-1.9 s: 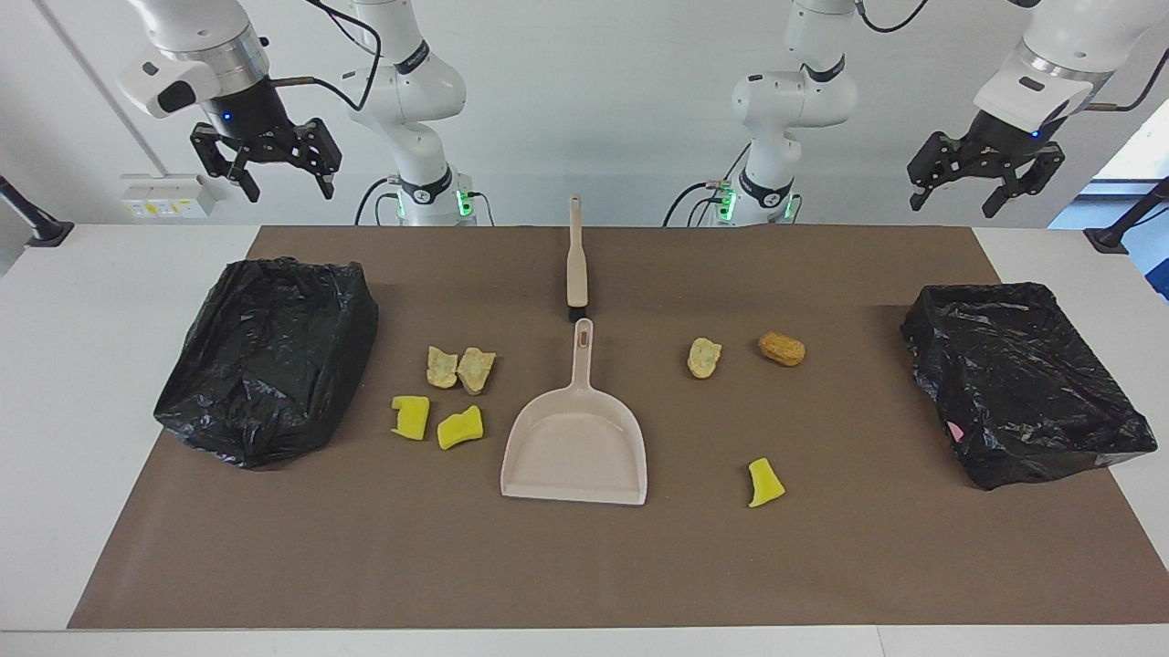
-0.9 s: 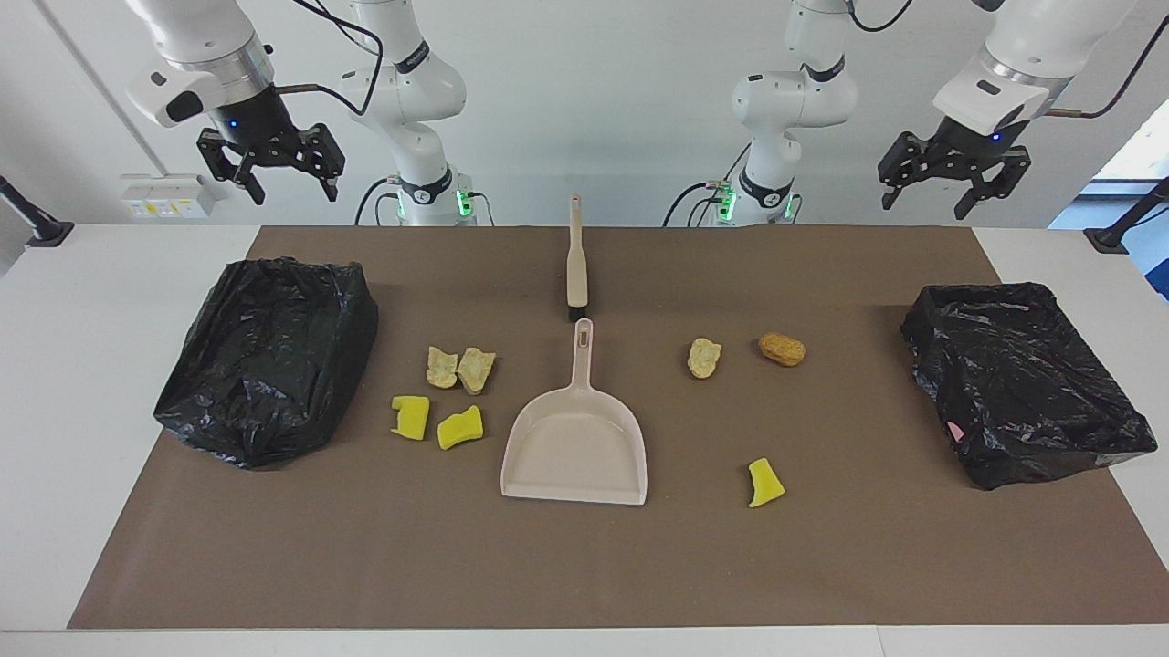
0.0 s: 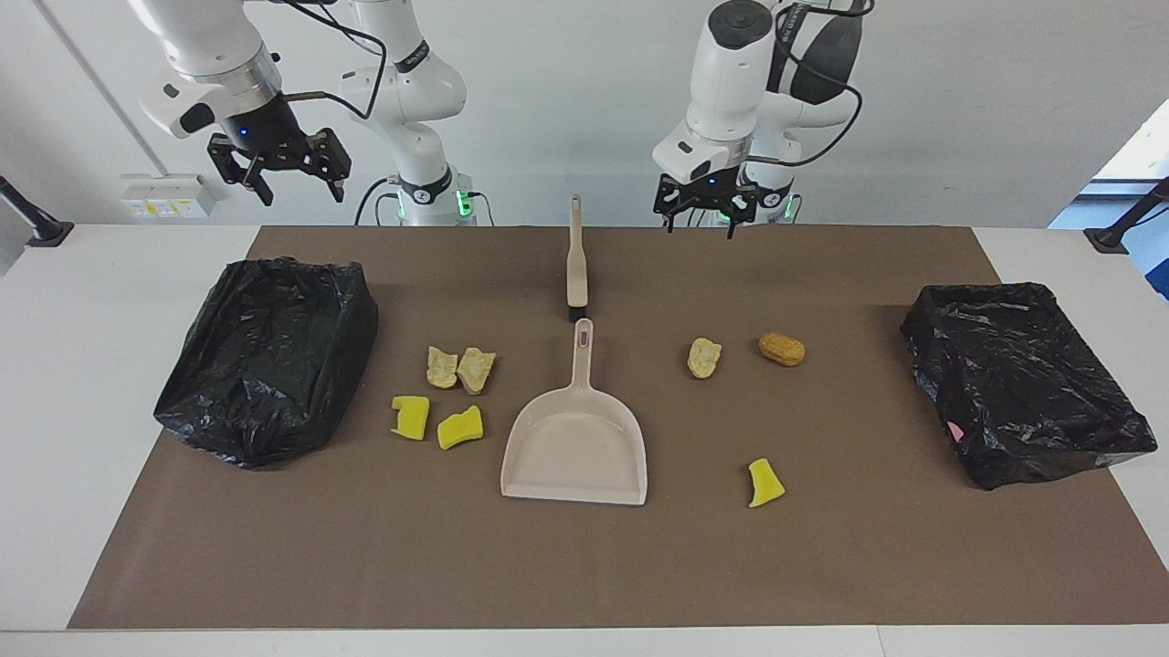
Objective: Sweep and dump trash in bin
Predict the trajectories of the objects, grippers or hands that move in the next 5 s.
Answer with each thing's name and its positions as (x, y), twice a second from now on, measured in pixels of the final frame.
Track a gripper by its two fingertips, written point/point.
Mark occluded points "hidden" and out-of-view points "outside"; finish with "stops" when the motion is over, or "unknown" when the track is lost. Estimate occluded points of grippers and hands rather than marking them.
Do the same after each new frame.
beige hand brush: (575, 263) (575, 263) (575, 263) (575, 263) (575, 264) (583, 265) (641, 278) (738, 308) (811, 353) (843, 412) (848, 470)
robot's left gripper: (675, 230)/(729, 235) (591, 231)/(639, 234) (563, 231)/(607, 233) (559, 231)/(600, 234) (569, 234)/(589, 235) (574, 235)/(586, 235) (623, 241)/(636, 241) (718, 262)/(732, 261) (794, 305)/(809, 305) (849, 363)/(866, 367) (868, 430)/(886, 437)
robot's right gripper: (273, 201)/(338, 198) (274, 202)/(339, 199) (275, 204)/(340, 201) (275, 204)/(340, 201) (274, 208)/(339, 206) (306, 247)/(372, 245) (393, 313)/(454, 312) (456, 330)/(512, 331) (521, 328)/(573, 334) (550, 340)/(598, 347) (555, 342)/(599, 349)

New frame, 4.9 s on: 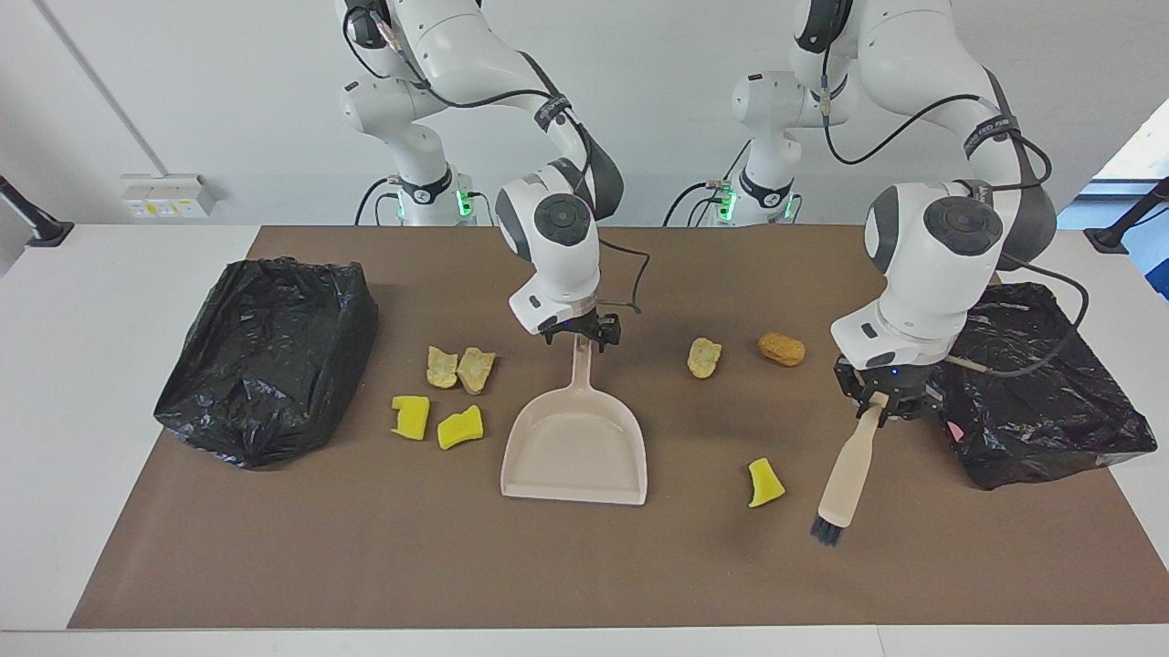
beige hand brush: (851, 465) (838, 488) (822, 498) (809, 484) (806, 441) (804, 390) (806, 360) (824, 348) (836, 343) (809, 345) (757, 339)
beige dustpan: (575, 434) (565, 436) (586, 435) (599, 412) (585, 379) (573, 352) (577, 334) (593, 329) (606, 329) stops
brown nugget: (782, 349) (782, 349) (782, 349) (782, 349) (782, 349) (782, 349) (782, 349) (782, 349) (782, 349) (768, 345) (730, 333)
yellow sponge piece: (763, 482) (763, 482) (763, 482) (763, 469) (764, 431) (763, 391) (761, 376) (762, 378) (762, 378) (762, 378) (731, 368)
robot's left gripper: (864, 417)/(881, 424) (876, 455)/(891, 465) (859, 470)/(871, 481) (851, 473)/(859, 486) (847, 428)/(854, 440) (846, 372)/(854, 383) (830, 329)/(841, 337) (830, 308)/(845, 310) (823, 297)/(837, 295) (797, 307)/(810, 306) (751, 300)/(764, 301)
robot's right gripper: (552, 341)/(600, 349) (572, 348)/(590, 351) (572, 350)/(590, 350) (546, 347)/(562, 338) (498, 326)/(509, 312) (482, 321)/(488, 306) (488, 321)/(492, 306) (510, 321)/(512, 307) (523, 319)/(526, 305) (532, 318)/(535, 304) (532, 317)/(535, 304)

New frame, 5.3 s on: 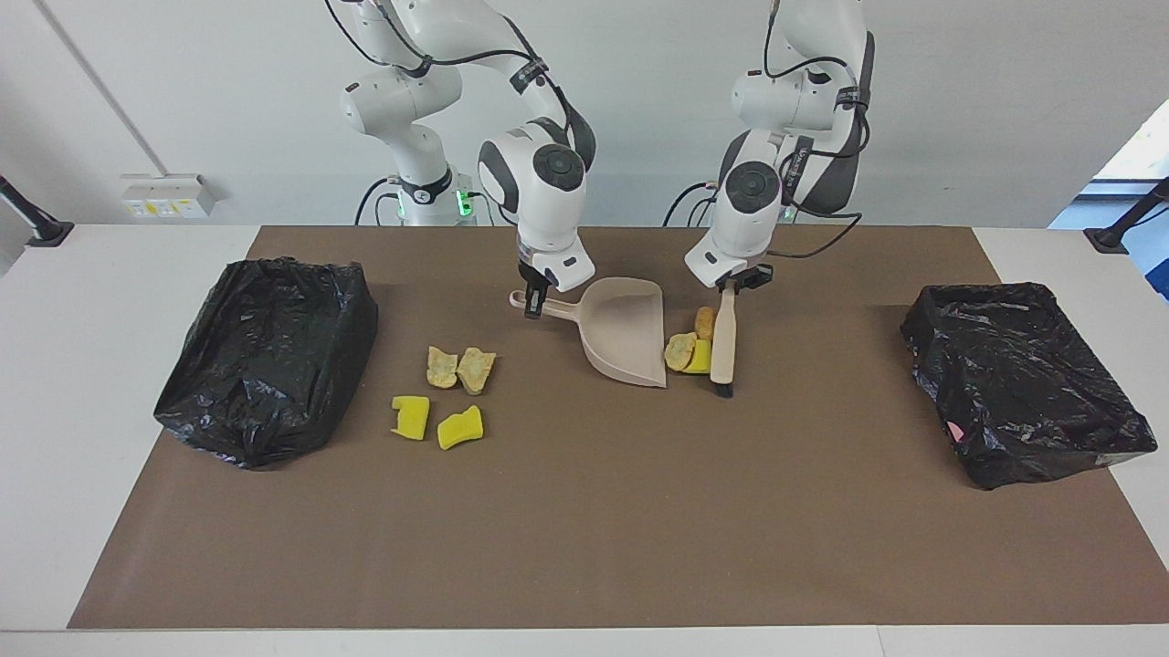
beige hand brush: (725, 332) (680, 310) (674, 307) (655, 307) (658, 306) (699, 283) (703, 264) (669, 260) (640, 249) (615, 240) (610, 244)
beige dustpan: (612, 327) (612, 327) (612, 327) (612, 327) (612, 327) (611, 330) (596, 342) (565, 351) (467, 344) (346, 328) (235, 306)
brown nugget: (705, 325) (667, 305) (660, 303) (649, 293) (652, 293) (650, 297) (641, 311) (620, 318) (529, 309) (415, 291) (307, 273)
pale bread piece: (680, 350) (643, 323) (636, 321) (612, 319) (606, 319) (605, 321) (593, 333) (563, 338) (469, 329) (355, 311) (245, 288)
yellow sponge piece: (700, 358) (654, 336) (649, 332) (630, 331) (620, 337) (621, 335) (608, 350) (577, 358) (479, 351) (359, 335) (247, 312)
robot's left gripper: (722, 291)/(734, 293) (683, 274)/(695, 276) (676, 270)/(688, 272) (648, 265)/(660, 267) (647, 270)/(660, 271) (678, 242)/(690, 240) (677, 234)/(688, 229) (648, 230)/(659, 227) (616, 215)/(627, 214) (602, 210)/(613, 209) (597, 214)/(608, 213)
robot's right gripper: (532, 317)/(535, 304) (532, 317)/(535, 304) (532, 317)/(535, 304) (532, 317)/(535, 304) (532, 317)/(535, 304) (531, 318)/(533, 305) (517, 325)/(522, 311) (478, 327)/(485, 312) (376, 315)/(386, 299) (249, 298)/(262, 282) (131, 262)/(147, 247)

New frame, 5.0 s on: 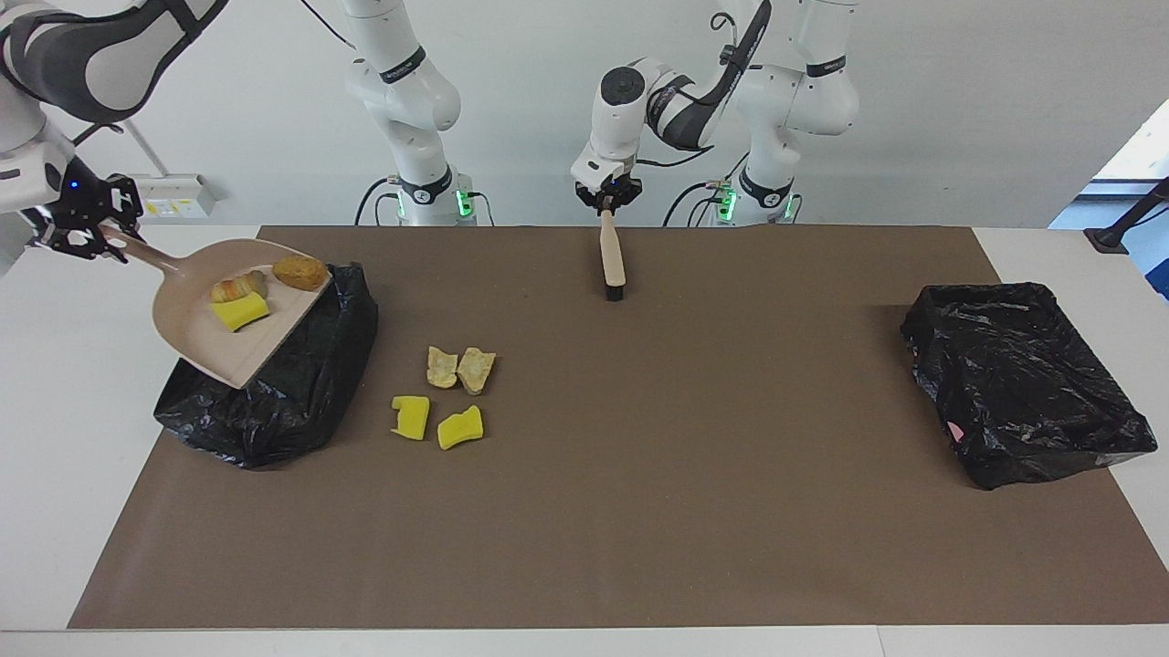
beige dustpan: (227, 305) (184, 316) (183, 330) (163, 327) (131, 305) (195, 314) (289, 343) (391, 360) (483, 390) (570, 416) (624, 426)
brown nugget: (299, 272) (270, 295) (296, 324) (294, 346) (294, 347) hidden hidden (294, 347) stops
pale bread piece: (237, 287) (215, 306) (255, 335) (257, 345) (258, 345) hidden (258, 345) stops
yellow sponge piece: (239, 310) (214, 331) (246, 359) (245, 365) (243, 367) hidden (243, 367) stops
robot's left gripper: (597, 214)/(608, 214) (591, 219)/(615, 220) (601, 235)/(645, 237) (666, 251)/(719, 255) (798, 238)/(862, 244) (885, 201)/(954, 207) (893, 205)/(963, 211) (908, 204)/(978, 209) stops
robot's right gripper: (125, 260)/(141, 245) (60, 263)/(77, 248) (61, 276)/(77, 260) (34, 270)/(50, 253) outside/(12, 216) (66, 227)/(90, 215) (218, 245)/(242, 236) (346, 254)/(369, 249) (445, 295)/(466, 291) (548, 325)/(568, 323) (615, 332)/(633, 331)

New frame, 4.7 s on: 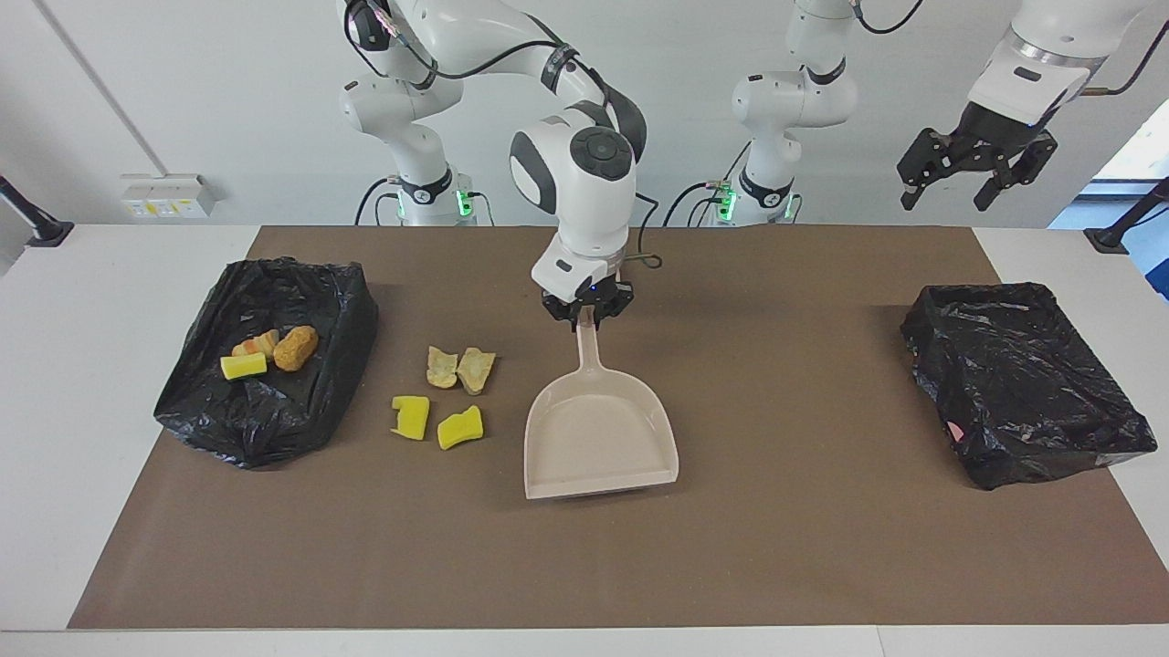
beige dustpan: (599, 423) (637, 428) stops
robot's left gripper: (912, 204)/(980, 204) (913, 205)/(981, 204) (914, 205)/(982, 204) (914, 204)/(982, 204) (914, 204)/(982, 204) (914, 204)/(982, 203) (914, 204)/(982, 203) (847, 217)/(916, 221) (725, 274)/(786, 280) (660, 307)/(716, 314) (617, 355)/(668, 361)
robot's right gripper: (577, 328)/(596, 327) (622, 335)/(640, 334) (620, 347)/(638, 347) (618, 350)/(637, 349) (605, 344)/(655, 342) (603, 302)/(654, 300) (587, 240)/(636, 237) (582, 216)/(625, 212) (583, 210)/(624, 209) stops

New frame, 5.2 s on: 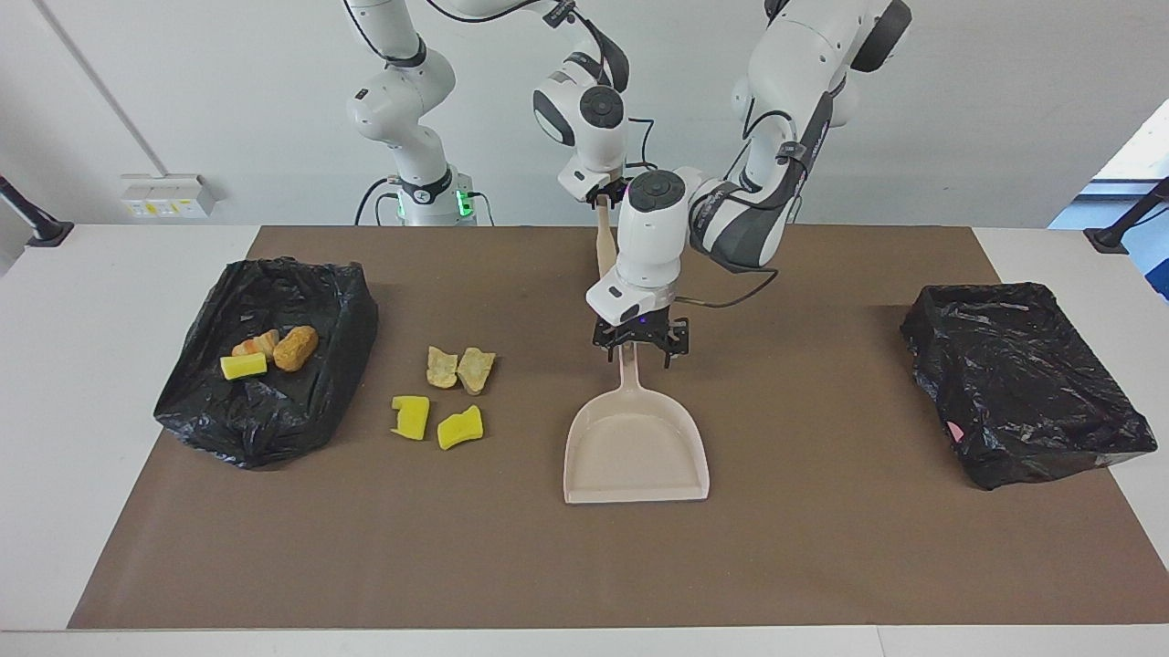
beige hand brush: (606, 246) (606, 246) (593, 240) (561, 236) (480, 276) (403, 333) (384, 373) (409, 376) (464, 358) (507, 343) (548, 328)
beige dustpan: (634, 434) (634, 434) (634, 434) (626, 437) (632, 435) (637, 411) (631, 385) (624, 363) stops
pale bread piece: (440, 367) (440, 367) (440, 367) (440, 367) (440, 367) (440, 367) (440, 367) (444, 365) (484, 351) (526, 339) (564, 328)
pale bread piece: (475, 369) (475, 369) (475, 369) (475, 369) (475, 369) (475, 369) (475, 369) (478, 368) (517, 357) (559, 347) (599, 338)
yellow sponge piece: (411, 416) (411, 416) (411, 416) (411, 416) (411, 416) (411, 416) (412, 415) (431, 407) (486, 384) (531, 368) (574, 354)
yellow sponge piece: (460, 427) (460, 427) (460, 427) (460, 427) (460, 427) (460, 427) (460, 427) (464, 426) (505, 418) (539, 413) (570, 409)
robot's left gripper: (613, 360)/(664, 365) (607, 370)/(658, 373) (608, 376)/(650, 380) (623, 384)/(641, 386) (650, 379)/(666, 385) (676, 366)/(687, 377) (679, 347)/(686, 361) (669, 330)/(674, 343) stops
robot's right gripper: (594, 206)/(613, 206) (599, 206)/(610, 206) (583, 196)/(595, 196) (539, 195)/(552, 195) (472, 226)/(485, 227) (386, 281)/(400, 281) (361, 325)/(376, 324) (393, 326)/(407, 325) (453, 307)/(466, 305) (514, 287)/(526, 284) (550, 275)/(561, 271)

